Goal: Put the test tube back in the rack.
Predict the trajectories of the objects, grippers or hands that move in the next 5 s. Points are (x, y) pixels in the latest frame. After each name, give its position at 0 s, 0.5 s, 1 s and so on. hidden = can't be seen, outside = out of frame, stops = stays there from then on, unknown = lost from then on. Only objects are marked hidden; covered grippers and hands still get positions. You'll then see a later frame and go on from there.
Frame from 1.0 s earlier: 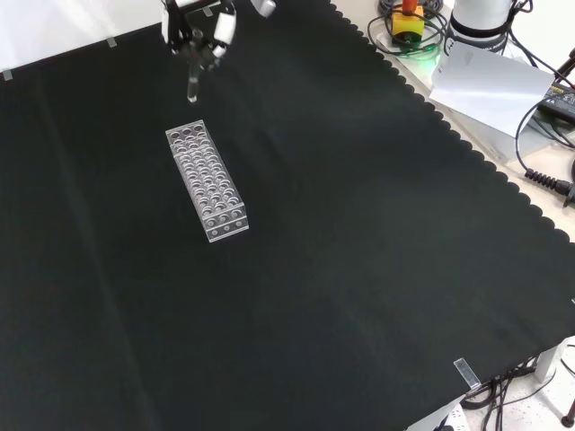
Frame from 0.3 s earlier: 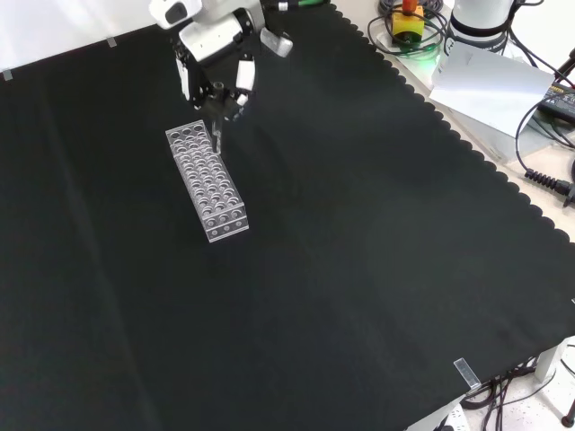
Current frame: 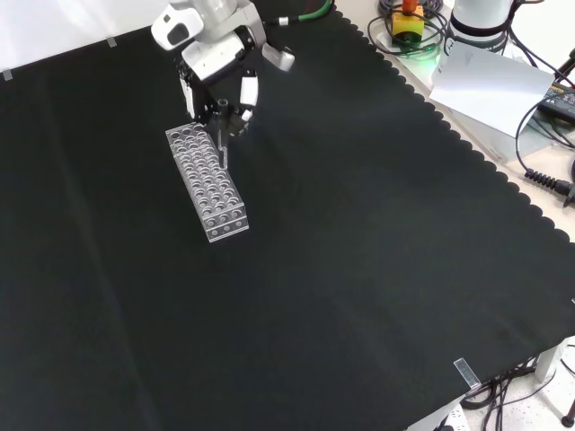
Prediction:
clear test tube: (223, 135) (226, 154) (217, 161) (215, 167) (218, 161) (229, 169) (229, 171) (228, 172) (228, 178) (227, 184) (226, 190)
robot's hand: (226, 130) (229, 150) (221, 157) (217, 165) (220, 158) (233, 166) (232, 170) (230, 170) (231, 178) (226, 184) (229, 191)

